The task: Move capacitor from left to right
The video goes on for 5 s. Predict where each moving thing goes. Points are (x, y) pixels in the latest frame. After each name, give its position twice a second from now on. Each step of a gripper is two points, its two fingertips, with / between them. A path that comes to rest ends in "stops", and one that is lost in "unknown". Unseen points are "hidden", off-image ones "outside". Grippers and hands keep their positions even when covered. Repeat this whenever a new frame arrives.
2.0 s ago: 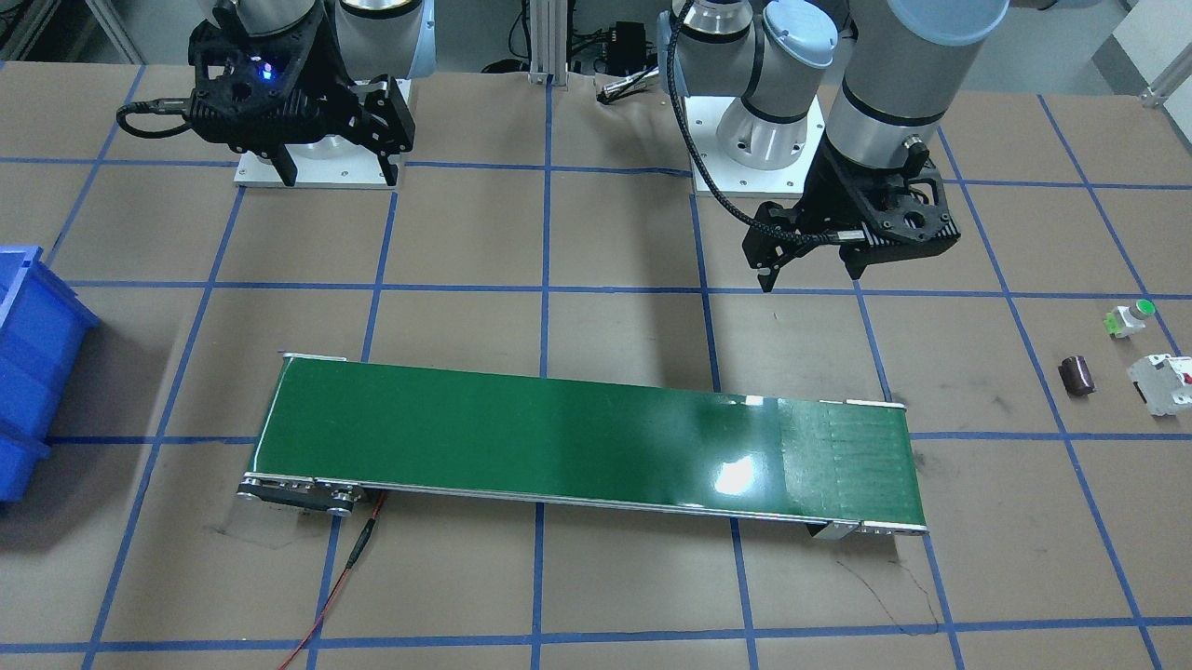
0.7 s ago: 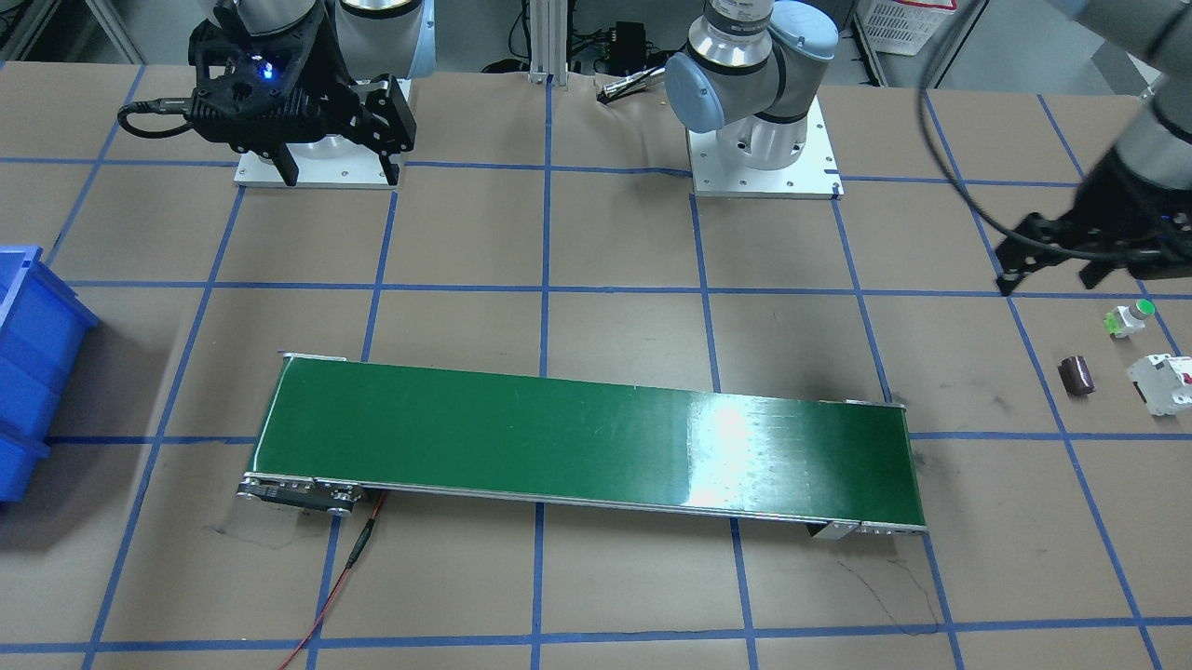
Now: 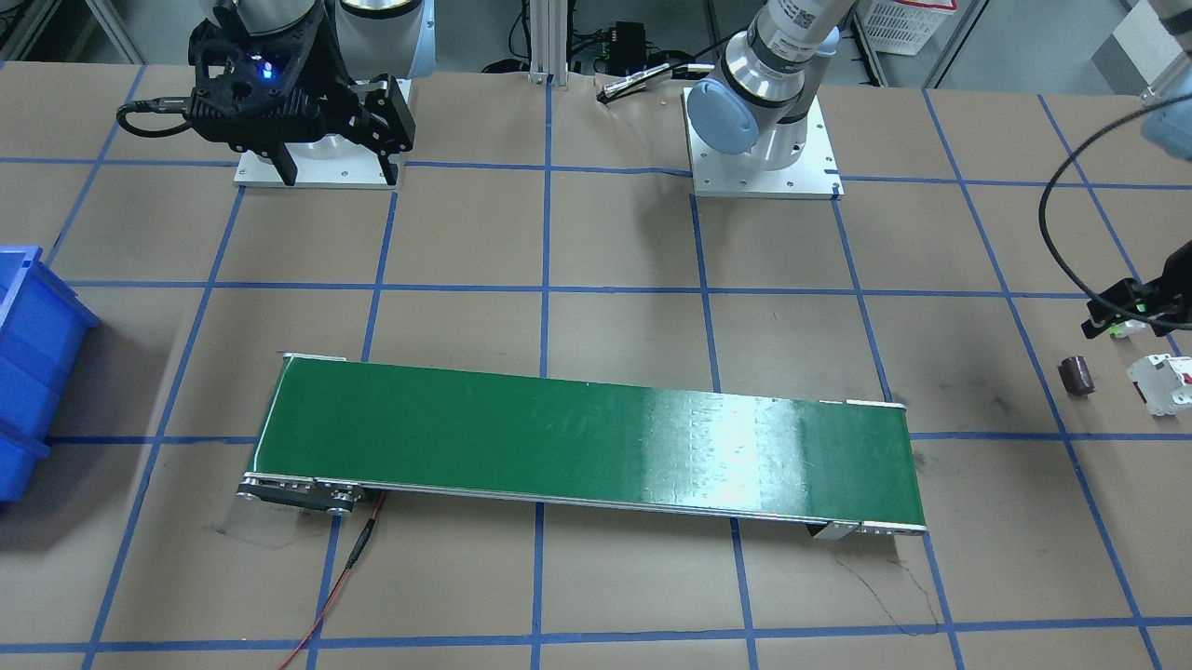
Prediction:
dark cylindrical capacitor: (1076, 376) (1076, 376) (1076, 376) (1076, 376) (1080, 377) (1092, 382) (1092, 392) (1021, 420) (961, 442) (901, 464) (865, 462)
robot's left gripper: (1150, 332)/(1086, 334) (1127, 360)/(1070, 361) (1106, 367)/(1052, 368) (1096, 369)/(1043, 369) (1078, 365)/(1057, 365) (1122, 350)/(1098, 349) (1098, 378)/(1069, 375) (990, 426)/(962, 421) (931, 446)/(906, 442) (900, 453)/(875, 450) (899, 450)/(870, 449)

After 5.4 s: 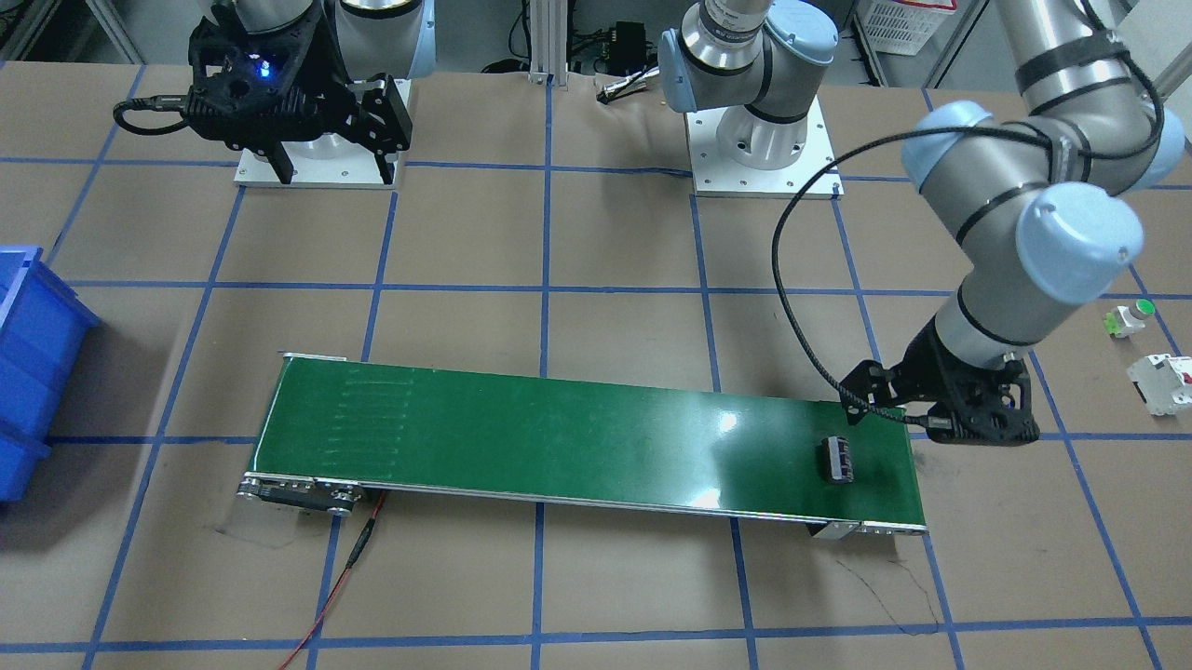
dark cylindrical capacitor: (836, 458) (805, 456) (773, 455) (740, 453) (704, 449) (677, 447) (641, 445) (606, 442) (576, 439) (544, 436) (511, 433)
robot's left gripper: (923, 422)/(854, 420) (944, 329)/(863, 332) (931, 309)/(850, 313) (926, 306)/(847, 309) (923, 297)/(845, 301) stops
robot's right gripper: (389, 183)/(297, 182) (389, 184)/(297, 183) (388, 190)/(296, 190) (394, 302)/(309, 302) (384, 372)/(311, 379) (382, 381)/(311, 388) (388, 384)/(319, 391) (401, 390)/(335, 398) stops

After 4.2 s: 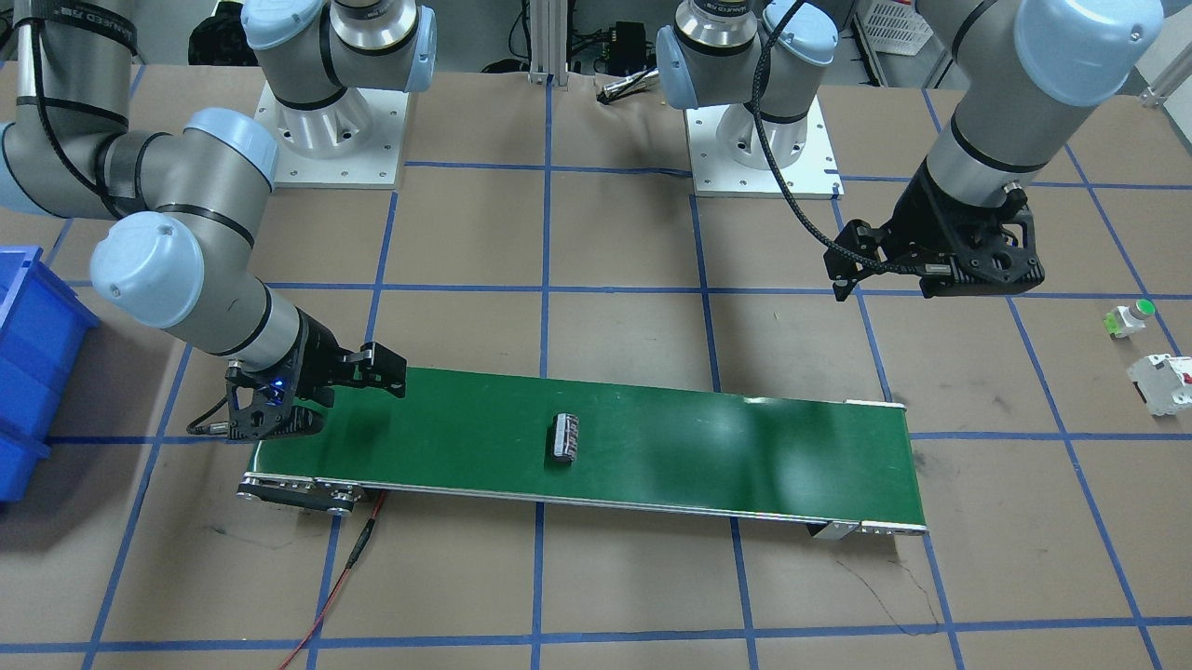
dark cylindrical capacitor: (564, 437) (531, 434) (498, 431) (461, 429) (424, 428) (392, 426) (360, 425) (277, 423) (147, 417) hidden hidden
robot's right gripper: (401, 391)/(336, 399) (402, 393)/(336, 398) (412, 396)/(346, 399) (432, 397)/(365, 400) (426, 403)/(359, 405) (415, 407)/(349, 408) (387, 411)/(329, 412) (334, 419)/(307, 418) (174, 408)/(142, 408) outside outside

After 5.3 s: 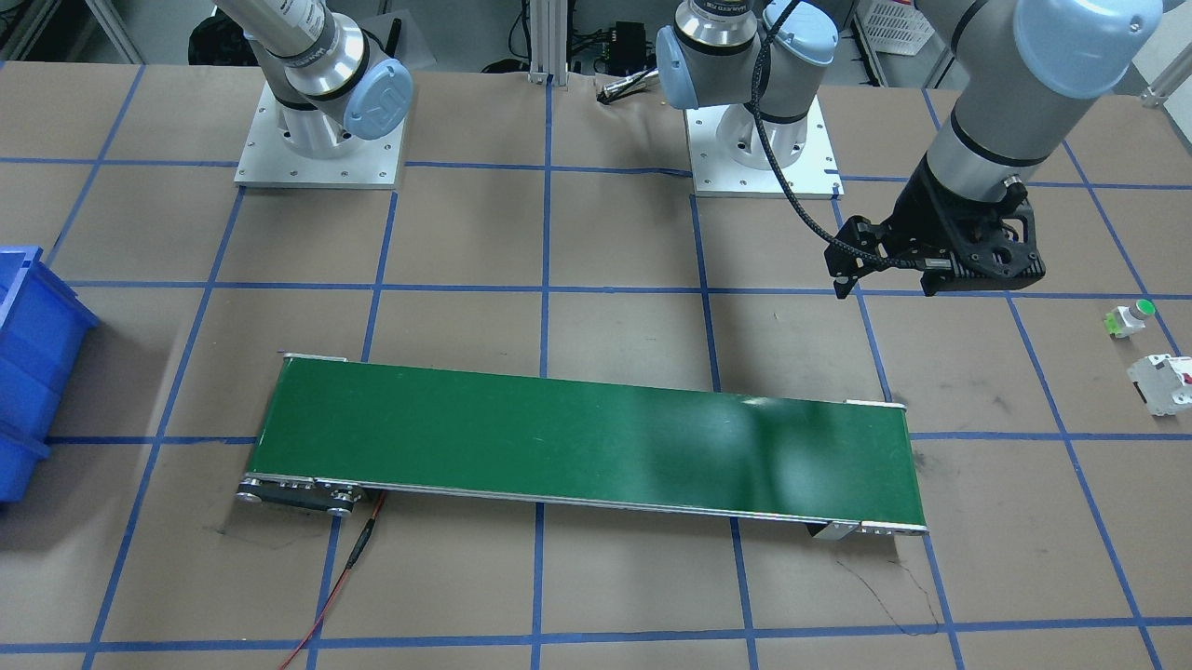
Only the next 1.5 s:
robot's right gripper: outside outside (53, 299)/outside (201, 269)/(100, 280)

